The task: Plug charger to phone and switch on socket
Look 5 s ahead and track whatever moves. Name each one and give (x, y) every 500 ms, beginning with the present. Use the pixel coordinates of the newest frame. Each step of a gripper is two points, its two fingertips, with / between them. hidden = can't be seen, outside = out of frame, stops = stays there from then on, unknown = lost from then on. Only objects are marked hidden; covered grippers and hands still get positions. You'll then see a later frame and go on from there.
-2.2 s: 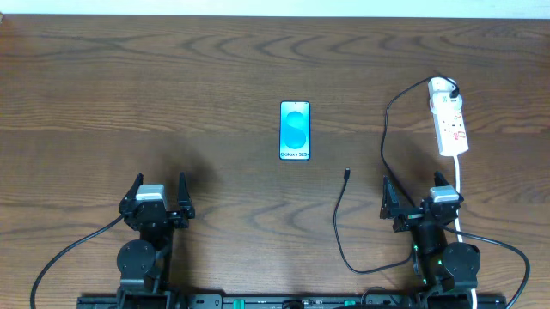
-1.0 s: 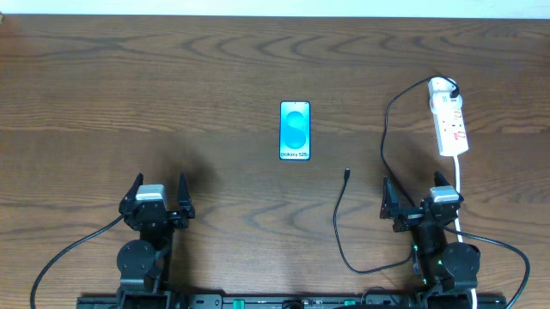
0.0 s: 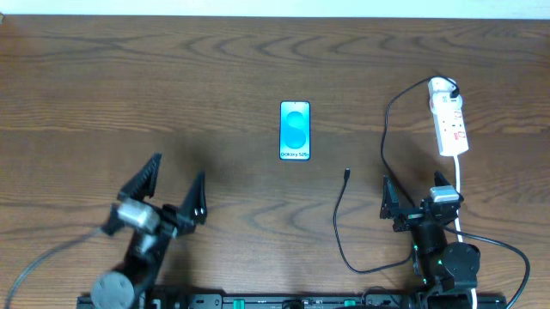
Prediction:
robot's left gripper: (159, 153)/(200, 168) (212, 137)/(239, 139) (219, 144)/(252, 140) (247, 124)/(280, 127) (276, 121)/(306, 126) (281, 114)/(311, 118) (280, 119)/(309, 121) (281, 119)/(310, 120) (280, 120)/(309, 121) (280, 124)/(309, 126) (282, 126)/(311, 127)

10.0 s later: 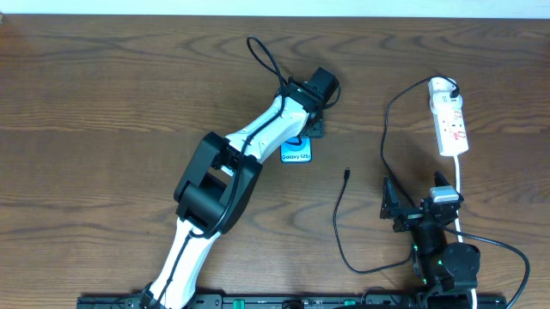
blue-screen smartphone: (296, 133) (293, 136) (293, 137) (291, 142) stops
robot's left gripper: (282, 127)/(310, 128) (281, 128)/(309, 129) (281, 127)/(310, 128) (273, 141)/(307, 142) (279, 138)/(315, 139) (276, 136)/(311, 127) (277, 138)/(311, 129) (276, 142)/(311, 135) (275, 142)/(309, 138) (279, 144)/(313, 145) (280, 144)/(314, 146)

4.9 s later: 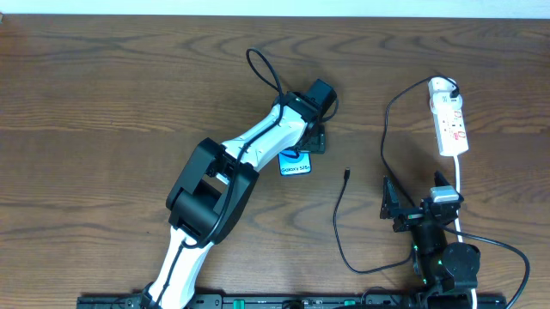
blue-screen smartphone: (293, 146) (295, 144) (296, 143) (296, 143) (296, 143) (296, 143) (296, 143) (299, 140) (302, 137) (310, 131) (322, 123)
robot's left gripper: (279, 144)/(314, 146) (282, 142)/(313, 143) (282, 139)/(318, 141) (282, 136)/(318, 137) (281, 138)/(314, 140) (283, 138)/(312, 139) (283, 138)/(312, 139) (283, 137)/(312, 138) (288, 121)/(320, 121) (304, 137)/(336, 136) (315, 124)/(340, 113)

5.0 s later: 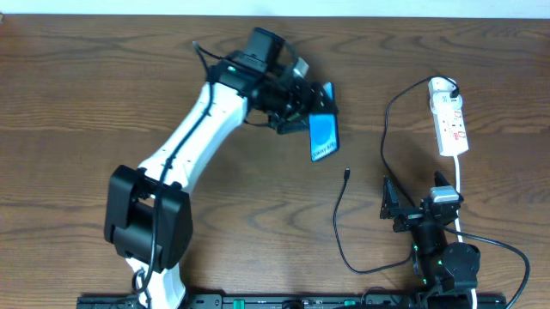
blue-screen smartphone: (323, 123) (312, 99) (312, 85) (315, 81) stops
robot's left gripper: (314, 122)/(337, 110) (298, 98)/(314, 75) (307, 92)/(317, 63) (311, 86)/(319, 56) stops
robot's right gripper: (387, 177)/(433, 171) (387, 177)/(433, 171) (387, 177)/(433, 171) (387, 177)/(433, 171) (387, 177)/(433, 171) (387, 177)/(433, 171) (387, 177)/(433, 171) (372, 183)/(407, 167) (387, 166)/(431, 155) (360, 154)/(396, 142) (322, 150)/(366, 131)

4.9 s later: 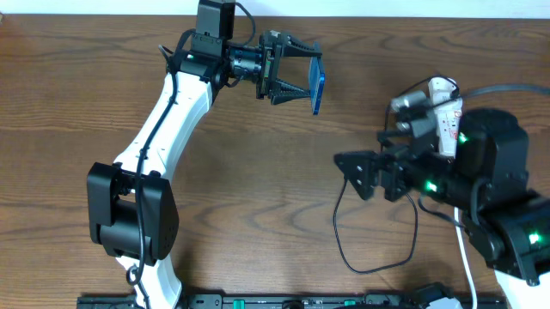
robot's right gripper: (331, 160)/(372, 140) (292, 108)/(339, 102) (302, 85)/(339, 87) (303, 84)/(329, 85) (304, 84)/(326, 85) (309, 83)/(320, 83) (316, 83)/(316, 83) (323, 79)/(323, 79) (338, 74)/(338, 74) (330, 81)/(330, 81) (327, 82)/(327, 82)

